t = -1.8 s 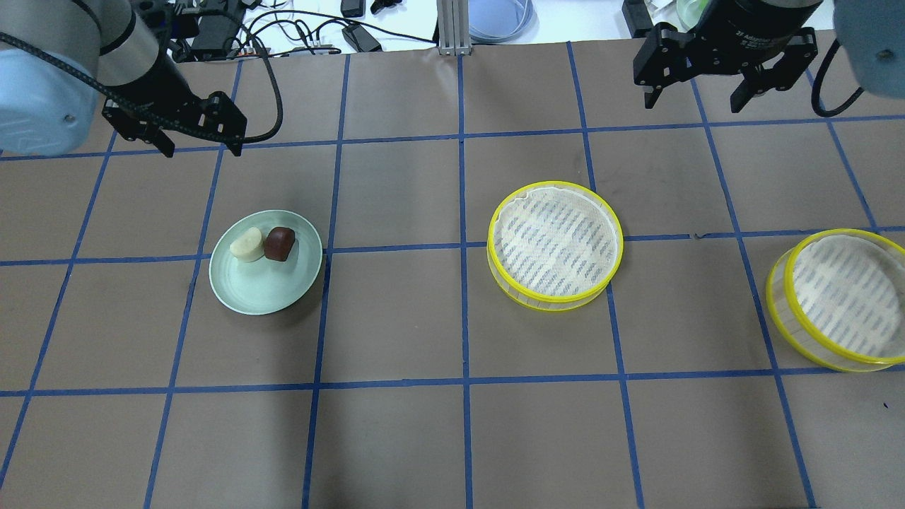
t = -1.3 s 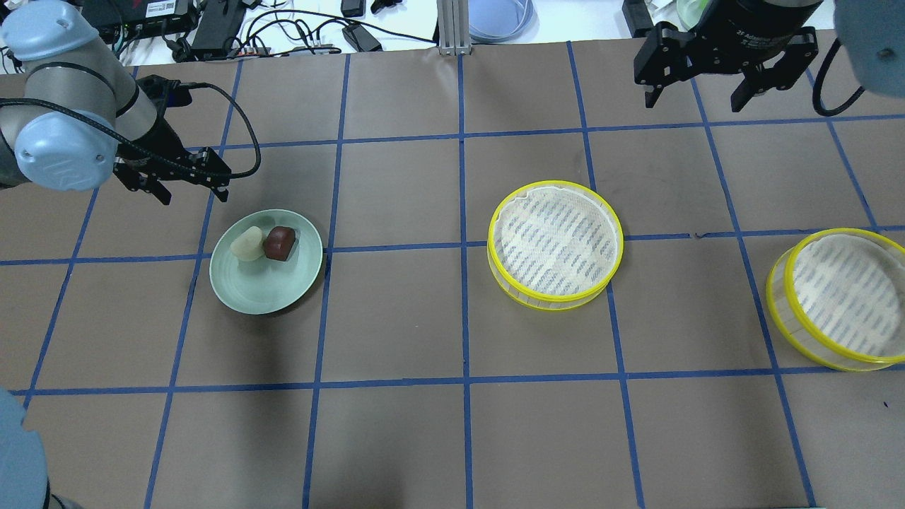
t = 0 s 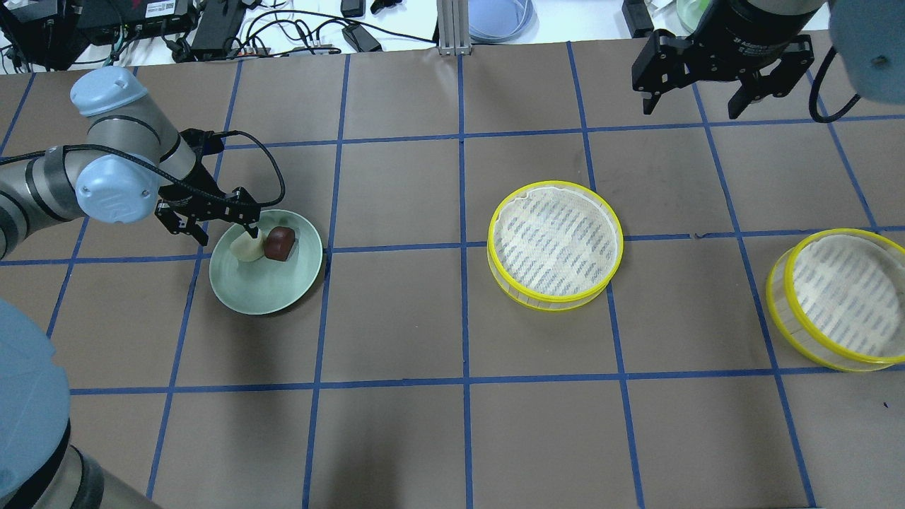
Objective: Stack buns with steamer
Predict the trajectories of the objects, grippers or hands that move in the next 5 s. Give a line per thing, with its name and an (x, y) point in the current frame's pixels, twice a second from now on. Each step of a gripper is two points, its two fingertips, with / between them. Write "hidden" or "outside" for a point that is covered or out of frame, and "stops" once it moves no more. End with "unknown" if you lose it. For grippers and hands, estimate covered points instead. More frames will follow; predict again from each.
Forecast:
white bun: (247, 245) (247, 245) (247, 245) (245, 245) (240, 230) (288, 189) (408, 184) (488, 210) (501, 225) (514, 240) (525, 252)
yellow-rimmed steamer basket: (843, 300) (843, 300) (843, 300) (843, 300) (843, 300) (844, 301) (855, 296) (853, 271) (803, 240) (754, 210) (696, 190)
robot's left gripper: (208, 242)/(255, 234) (222, 246)/(253, 241) (230, 247)/(256, 242) (240, 245)/(244, 244) (235, 233)/(238, 232) (278, 183)/(281, 183) (417, 174)/(420, 173) (501, 209)/(504, 208) (535, 238)/(553, 228) (507, 232)/(559, 205) (404, 179)/(457, 159)
robot's right gripper: (649, 108)/(728, 113) (714, 118)/(790, 118) (853, 168)/outside outside outside outside outside outside outside (866, 170)/(872, 168) (756, 160)/(761, 159)

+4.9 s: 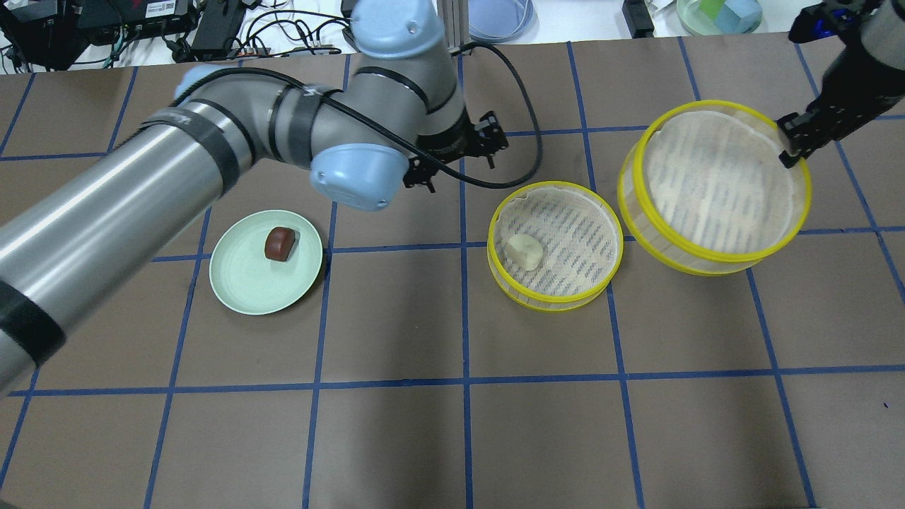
brown bun: (280, 243) (280, 243) (280, 243) (280, 243) (280, 243) (281, 244) (276, 238) (264, 210) (261, 190) (264, 185) (289, 187)
yellow-rimmed steamer basket: (715, 187) (631, 201) (572, 213) (567, 222) (562, 229) (563, 229) (560, 230) (551, 229) stops
robot's left gripper: (434, 187)/(487, 165) (304, 185)/(357, 175) (251, 203)/(303, 197) (244, 223)/(293, 217) (263, 239)/(308, 230) (270, 237)/(296, 232) (276, 235)/(281, 234) (261, 201)/(265, 201) (259, 178)/(264, 177) (261, 176)/(265, 175) (278, 176)/(283, 175)
robot's right gripper: (786, 161)/(791, 160) (665, 168)/(671, 167) (633, 196)/(638, 195) (623, 211)/(628, 209) (621, 204)/(626, 202) (623, 207)/(628, 205) (622, 209)/(627, 207) (611, 209)/(616, 208) (613, 205)/(619, 203) (613, 209)/(618, 207) (599, 204)/(638, 193)

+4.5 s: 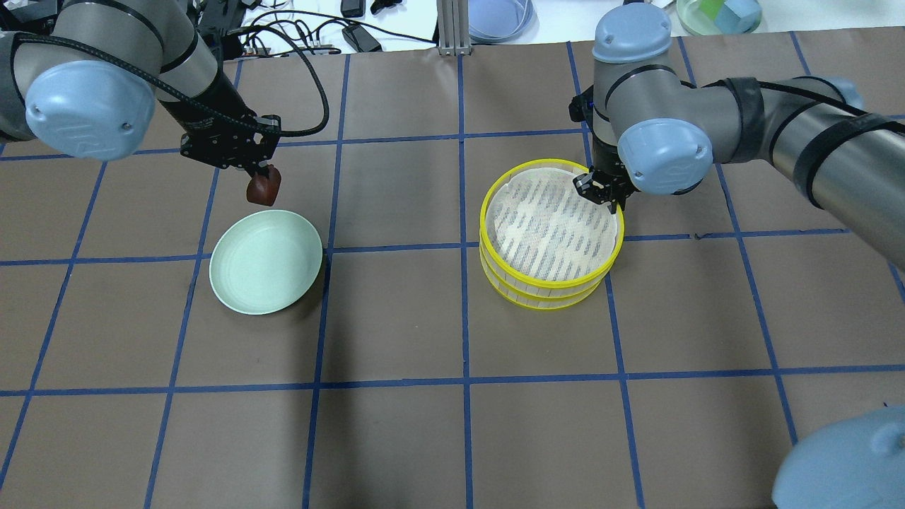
brown bun: (263, 185) (283, 186) (366, 195) (459, 218) (526, 230) (546, 224) (557, 223) stops
robot's left gripper: (261, 176)/(265, 175) (275, 176)/(280, 175) (361, 185)/(366, 183) (468, 212)/(472, 210) (520, 223)/(524, 221) (511, 226)/(542, 210) (452, 201)/(508, 178) (312, 150)/(376, 137) (227, 136)/(297, 127) stops
robot's right gripper: (613, 208)/(618, 207) (600, 207)/(636, 196) (615, 144)/(681, 126) (649, 113)/(733, 93) (669, 92)/(754, 85) (663, 120)/(743, 119) (648, 130)/(727, 132) (625, 129)/(704, 131) (613, 127)/(691, 127) stops

